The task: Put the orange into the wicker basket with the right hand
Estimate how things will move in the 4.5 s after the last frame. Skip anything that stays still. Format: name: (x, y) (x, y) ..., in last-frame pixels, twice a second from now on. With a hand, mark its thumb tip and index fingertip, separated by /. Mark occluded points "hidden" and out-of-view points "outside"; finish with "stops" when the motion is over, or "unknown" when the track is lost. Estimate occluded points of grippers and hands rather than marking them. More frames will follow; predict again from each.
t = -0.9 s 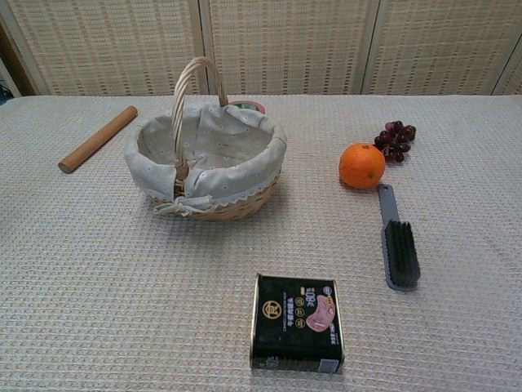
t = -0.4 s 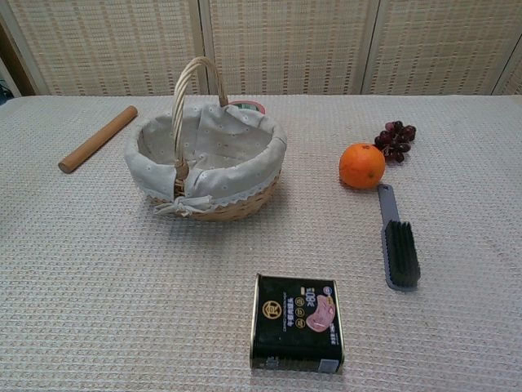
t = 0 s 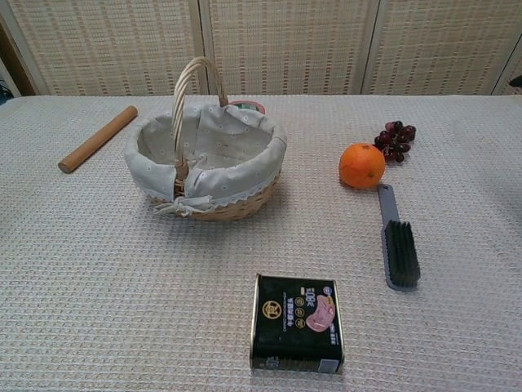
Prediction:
orange: (362, 166) (362, 166) (362, 166) (354, 164) (343, 145) (305, 89) (274, 107) (251, 120) (238, 158) (238, 167)
right robot hand: (520, 151)/(511, 83) (406, 178)/(396, 114) (362, 188)/(356, 129) (340, 186)/(337, 134) (324, 164)/(323, 119) (282, 111)/(280, 67) (252, 131)/(251, 89) (232, 146)/(229, 93) (237, 137)/(234, 57) (358, 140)/(338, 42)

